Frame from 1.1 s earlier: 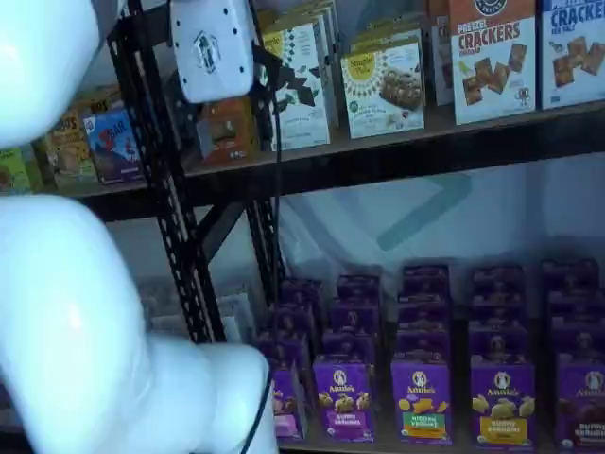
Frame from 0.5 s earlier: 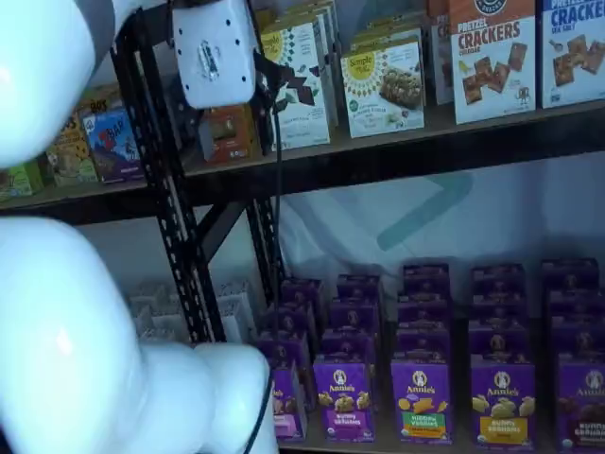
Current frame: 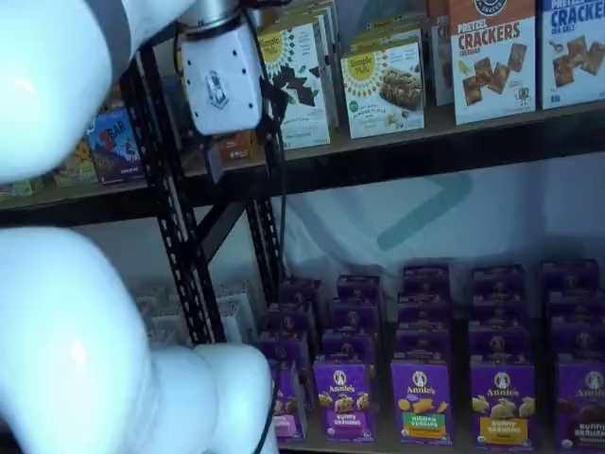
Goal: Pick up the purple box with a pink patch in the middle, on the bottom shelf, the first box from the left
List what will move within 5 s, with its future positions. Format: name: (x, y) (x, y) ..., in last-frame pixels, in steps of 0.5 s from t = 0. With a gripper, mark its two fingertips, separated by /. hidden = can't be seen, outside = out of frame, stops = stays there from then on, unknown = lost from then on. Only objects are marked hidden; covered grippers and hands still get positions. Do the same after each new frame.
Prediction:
gripper: (219, 173)/(271, 168) (227, 201)/(277, 197) (231, 234)/(280, 232) (235, 261)/(281, 261) (237, 295)/(281, 297) (242, 319)/(283, 322) (244, 330)/(283, 332) (242, 343)/(279, 344) (247, 353)/(283, 354) (258, 362)/(293, 363) (270, 365)/(305, 366)

